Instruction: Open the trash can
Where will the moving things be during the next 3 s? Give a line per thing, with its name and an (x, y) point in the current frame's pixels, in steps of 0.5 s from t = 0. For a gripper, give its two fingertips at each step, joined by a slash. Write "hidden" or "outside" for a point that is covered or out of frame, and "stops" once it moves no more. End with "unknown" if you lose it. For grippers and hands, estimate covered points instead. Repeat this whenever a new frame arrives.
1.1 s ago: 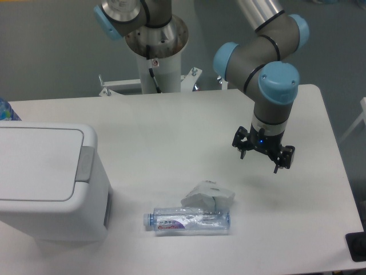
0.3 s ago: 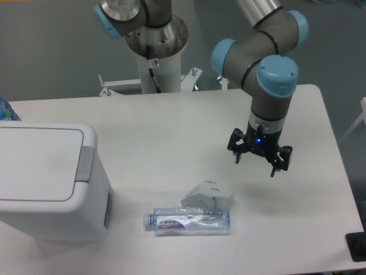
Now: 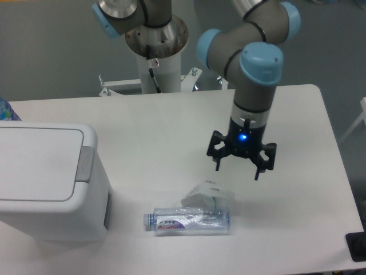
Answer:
gripper: (255, 177)/(220, 168) (211, 168)/(171, 161) (158, 165)/(115, 154) (130, 177)/(88, 164) (131, 178)/(89, 165) stops

